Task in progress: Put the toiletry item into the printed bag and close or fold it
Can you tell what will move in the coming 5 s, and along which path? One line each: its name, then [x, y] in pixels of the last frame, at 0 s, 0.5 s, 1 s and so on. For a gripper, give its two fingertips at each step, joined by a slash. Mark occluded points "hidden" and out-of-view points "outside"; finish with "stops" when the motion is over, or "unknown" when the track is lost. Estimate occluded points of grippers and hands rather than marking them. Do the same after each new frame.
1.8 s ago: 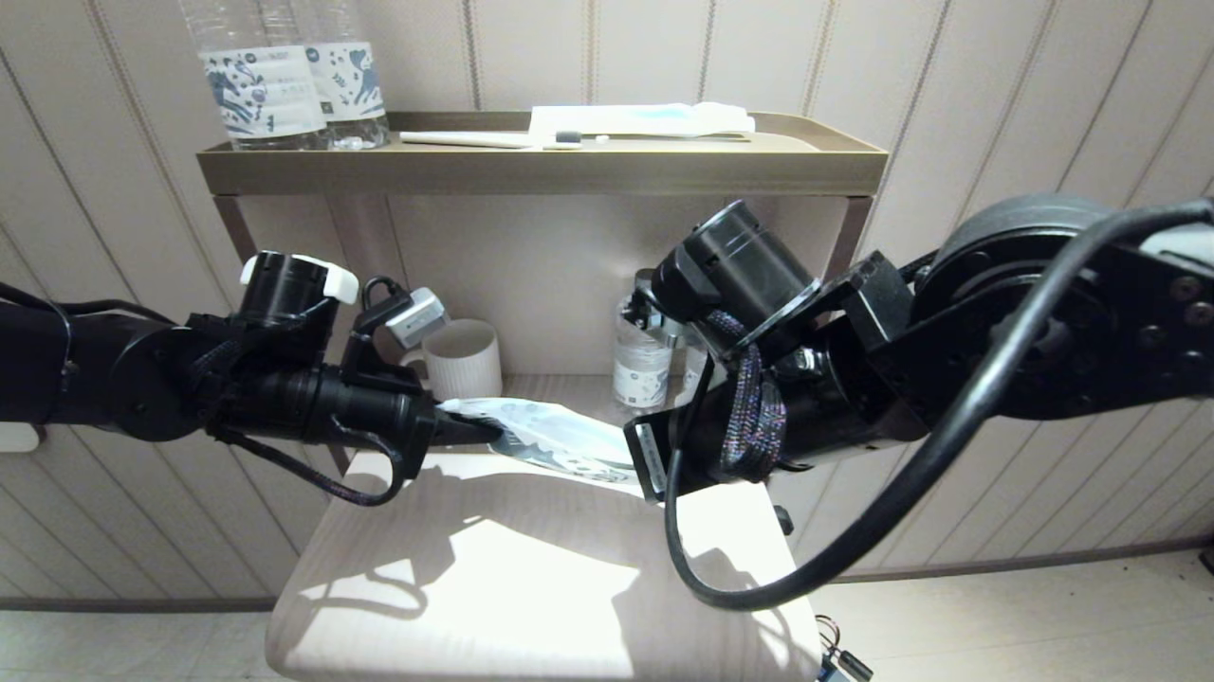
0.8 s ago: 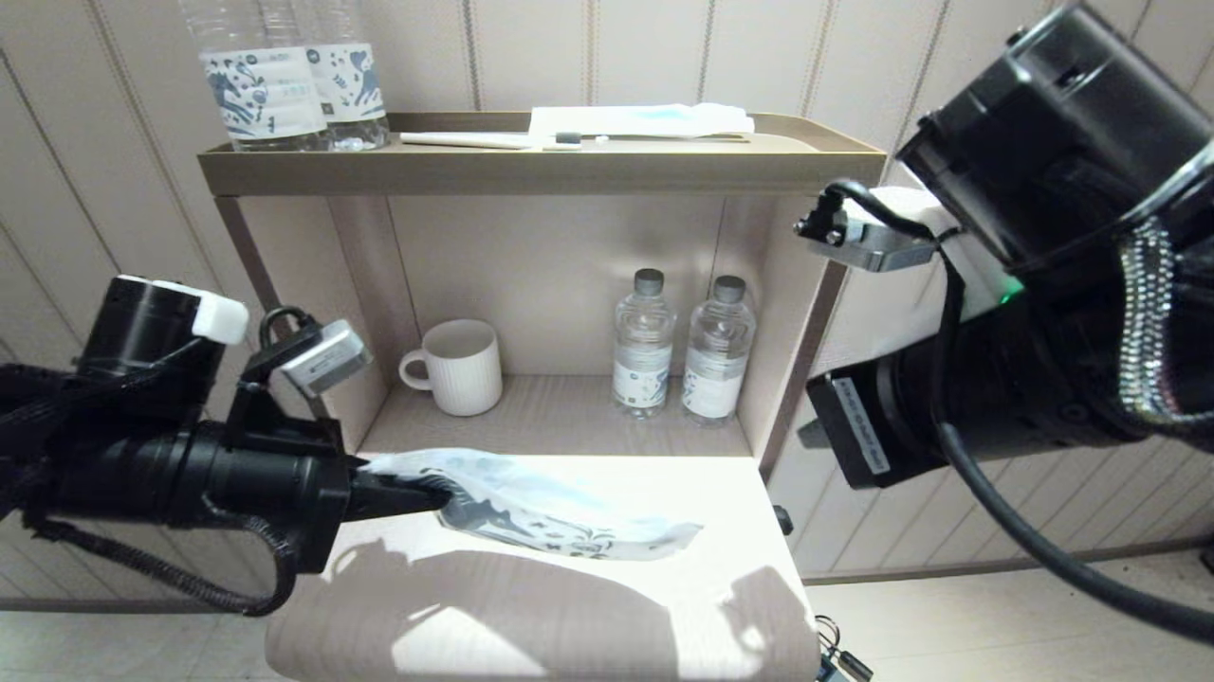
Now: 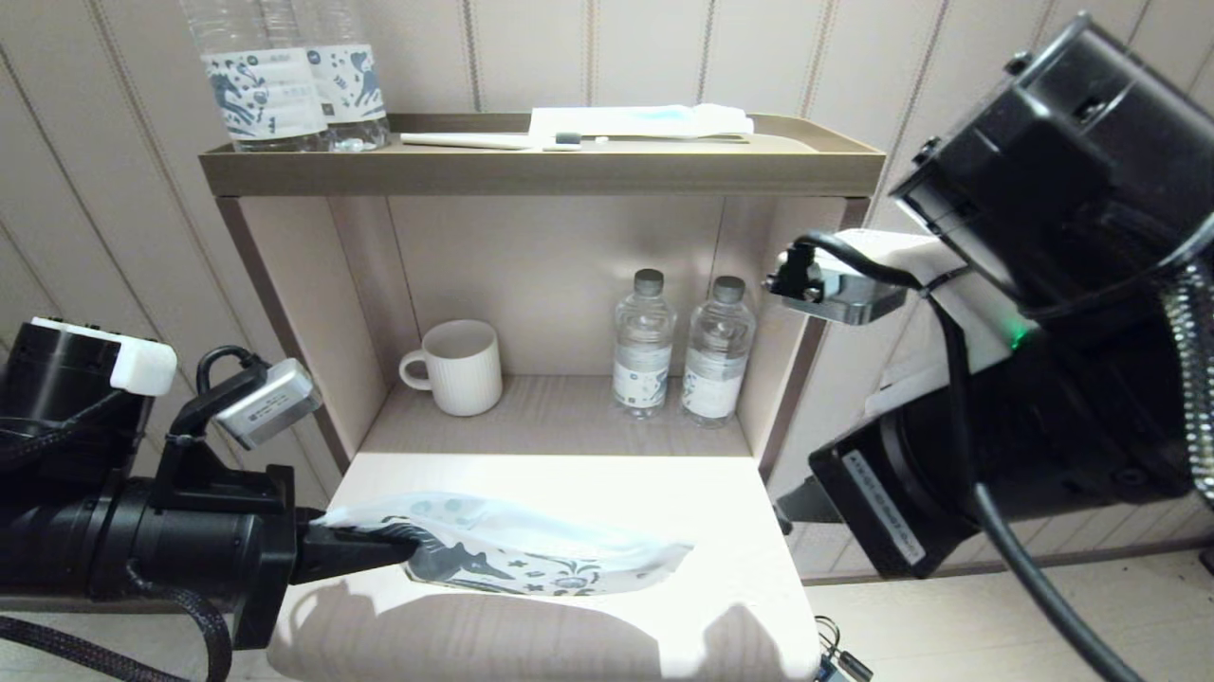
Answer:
blue and white printed zip bag: [503, 544] [524, 503] [562, 498] [600, 495] [639, 493] [642, 489] [645, 485] [645, 485] [645, 485] [639, 490] [633, 496]
robot's left gripper: [413, 541]/[414, 543] [434, 502]/[435, 504] [490, 490]/[490, 492] [531, 468]/[532, 469] [545, 483]/[546, 484] stops
robot's right gripper: [779, 506]/[805, 487] [671, 483]/[734, 401] [579, 495]/[654, 381] [472, 516]/[543, 402] [478, 496]/[545, 391] [464, 476]/[531, 382] [463, 472]/[528, 381] [465, 472]/[530, 382] [482, 462]/[541, 380] [508, 421]/[510, 417] [505, 430]/[507, 427]

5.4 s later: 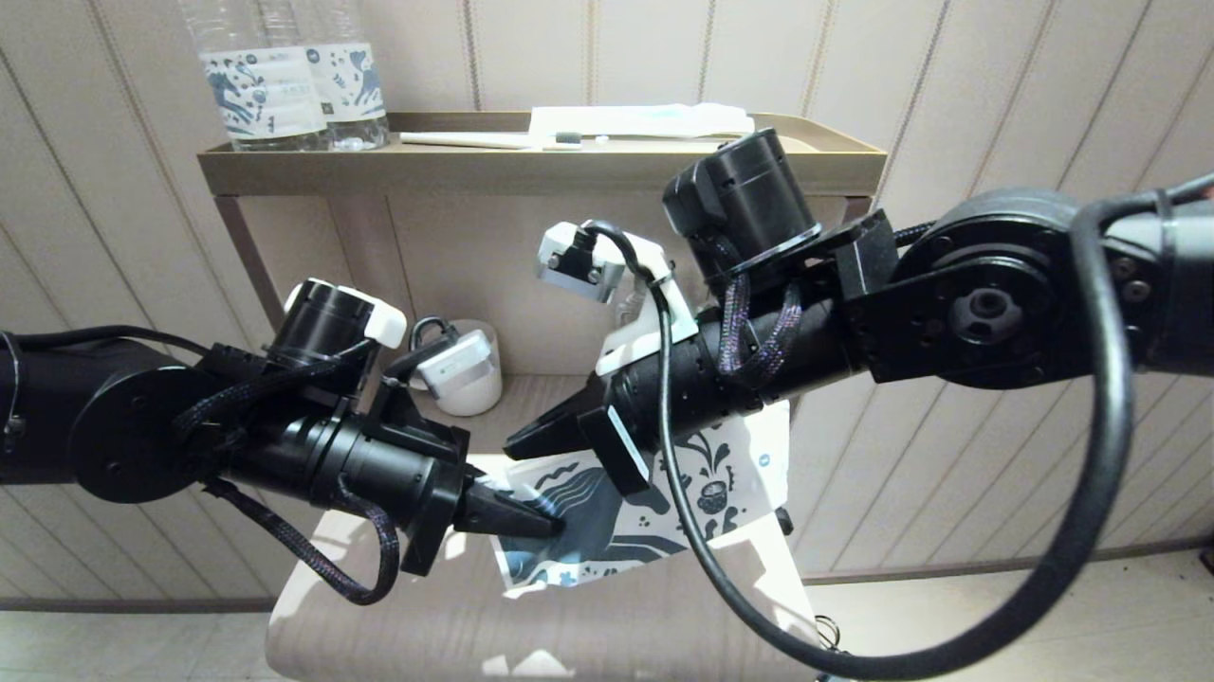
blue and white printed zip bag: [628, 500] [615, 506] [612, 509] [612, 507] [615, 504] [609, 507] [620, 509] [632, 510] [640, 511] [631, 497] [608, 478]
robot's left gripper: [559, 520]/[560, 522] [558, 527]/[558, 529] [556, 525]/[557, 527] [556, 523]/[556, 525] [556, 522]/[557, 525] [557, 521]/[557, 524] [557, 519]/[558, 522] [553, 518]/[553, 520] [550, 516]/[551, 519] [538, 499]/[539, 500] [532, 485]/[533, 486]
robot's right gripper: [506, 445]/[508, 442] [500, 483]/[513, 459] [477, 521]/[514, 452] [468, 533]/[514, 449] [479, 513]/[504, 466] [492, 497]/[495, 492] [541, 460]/[543, 456] [644, 446]/[645, 443] [762, 447]/[763, 444] [785, 446]/[785, 443] [759, 435]/[760, 433]

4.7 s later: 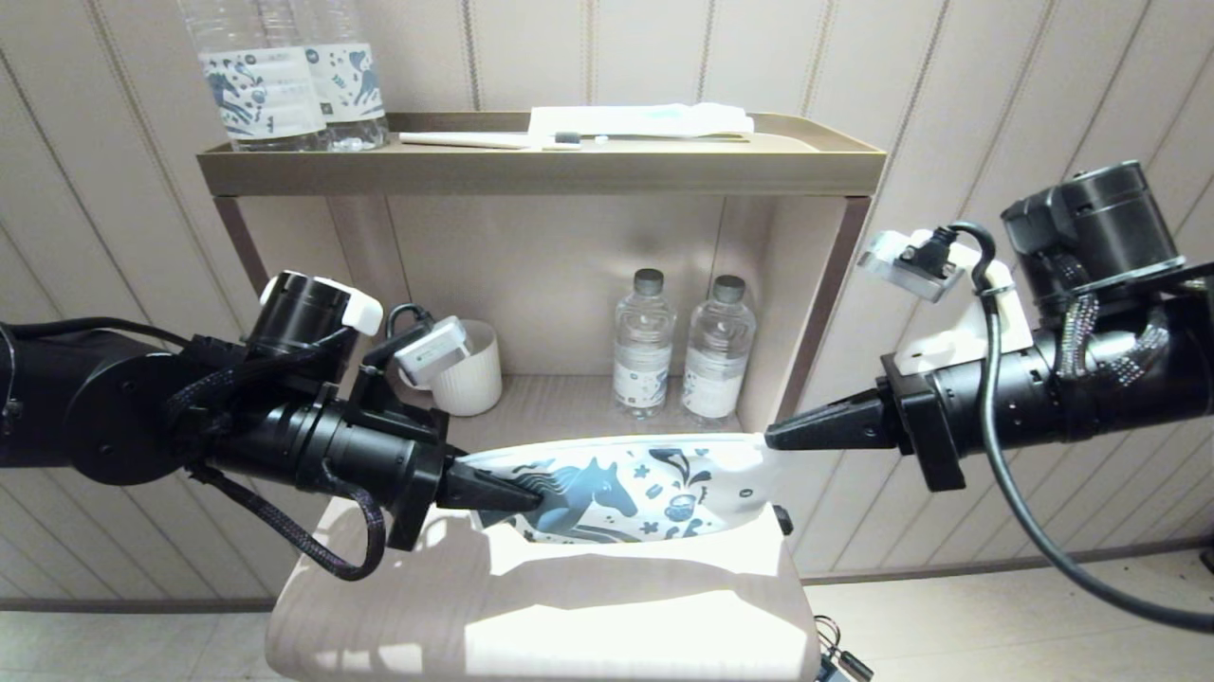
blue and white printed zip bag: [624, 489] [599, 473] [589, 464] [581, 456] [573, 449] [573, 465] [573, 480] stops
robot's left gripper: [534, 492]/[534, 494] [530, 480]/[531, 481] [529, 482]/[529, 483] [517, 466]/[517, 467] [511, 468]/[512, 469] [510, 475]/[511, 476] [501, 460]/[517, 490] [460, 438]/[476, 471] [292, 547]/[293, 549] outside outside
robot's right gripper: [776, 435]/[777, 432] [738, 424]/[739, 421] [703, 430]/[719, 408] [729, 448]/[747, 421] [793, 472]/[793, 470] [806, 495]/[806, 494] [805, 493]/[805, 492] [822, 486]/[822, 483] [946, 554]/[947, 551] outside outside

